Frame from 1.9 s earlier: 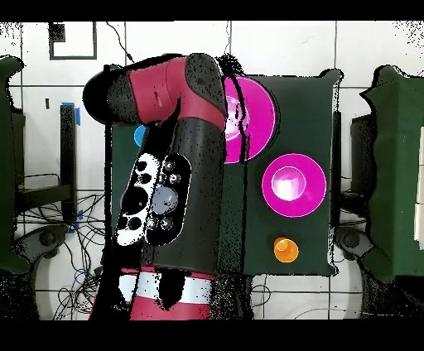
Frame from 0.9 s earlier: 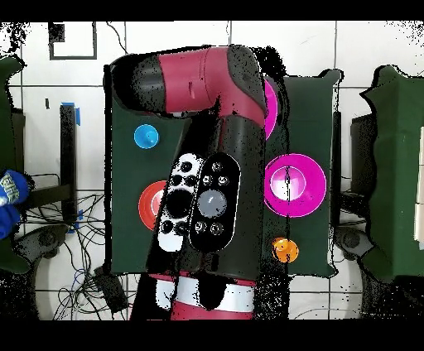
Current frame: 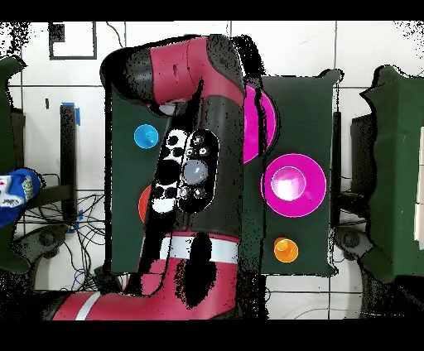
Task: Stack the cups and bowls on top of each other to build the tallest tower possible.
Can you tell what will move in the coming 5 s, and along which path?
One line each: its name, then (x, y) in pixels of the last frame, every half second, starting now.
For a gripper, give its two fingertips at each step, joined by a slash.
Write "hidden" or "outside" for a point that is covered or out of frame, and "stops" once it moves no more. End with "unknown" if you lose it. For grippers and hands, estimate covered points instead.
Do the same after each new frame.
large pink bowl: (233, 123) (233, 119) (230, 106) (228, 103) (232, 109) (232, 112) (230, 118) (230, 117) (230, 110) (229, 114) (228, 123)
gripper: (214, 97)/(214, 97) (214, 93)/(214, 93) (207, 83)/(207, 83) (203, 79)/(203, 79) (210, 85)/(210, 85) (210, 87)/(210, 87) (207, 95)/(207, 95) (206, 95)/(206, 95) (207, 85)/(207, 85) (206, 91)/(206, 91) (206, 100)/(206, 100)

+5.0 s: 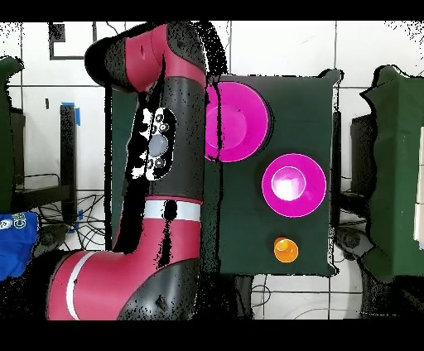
gripper: (206, 100)/(206, 100) (208, 104)/(208, 104) (206, 102)/(206, 102) (200, 103)/(200, 103) (201, 104)/(201, 104) (201, 103)/(201, 103) (197, 103)/(197, 103) (198, 103)/(198, 103) (198, 100)/(198, 100) (200, 100)/(200, 100) (205, 107)/(205, 107)

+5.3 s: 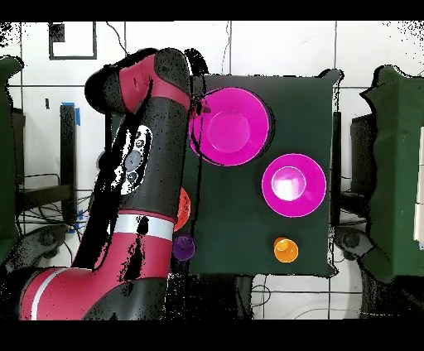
large pink bowl: (229, 127) (229, 128) (229, 128) (229, 132) (222, 137) (209, 139) (205, 139) (217, 134) stops

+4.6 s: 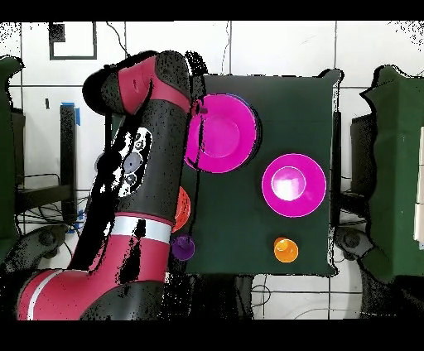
large pink bowl: (219, 134) (220, 136) (230, 122) (235, 113) (234, 115) (240, 113) (242, 111) (243, 109) (230, 109) (221, 105) (224, 107)
gripper: (203, 108)/(203, 108) (207, 109)/(207, 109) (216, 94)/(216, 94) (220, 82)/(220, 82) (219, 87)/(220, 87) (221, 92)/(221, 92) (226, 88)/(226, 88) (227, 87)/(227, 87) (215, 82)/(215, 82) (206, 77)/(206, 77) (208, 77)/(208, 77)

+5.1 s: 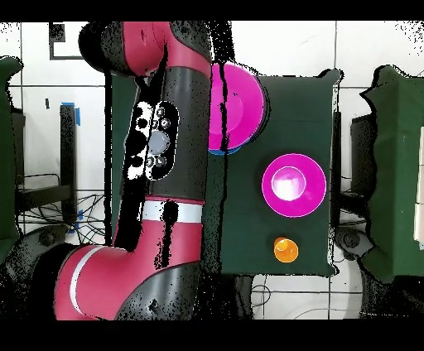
large pink bowl: (224, 107) (227, 111) (230, 119) (235, 124) (238, 120) (239, 117) (242, 116) (245, 117) (242, 118) (238, 117) (237, 117)
gripper: (208, 77)/(208, 77) (212, 80)/(212, 80) (217, 89)/(217, 89) (223, 95)/(224, 95) (225, 90)/(225, 90) (226, 86)/(226, 86) (229, 85)/(229, 85) (234, 86)/(235, 86) (230, 86)/(230, 86) (226, 86)/(226, 87) (224, 86)/(225, 87)

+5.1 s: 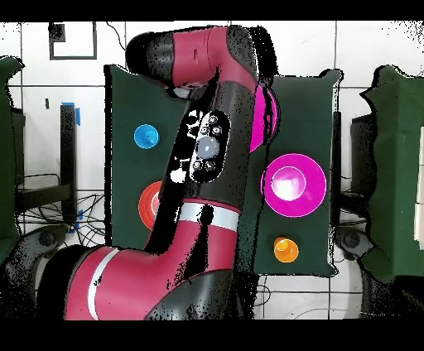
large pink bowl: (237, 117) (236, 116) (236, 118) (239, 122) (241, 127) (241, 130) stops
gripper: (224, 86)/(225, 87) (223, 86)/(223, 87) (223, 88)/(223, 88) (225, 91)/(226, 91) (228, 96)/(228, 96) (229, 99)/(229, 99) (230, 105)/(230, 106) stops

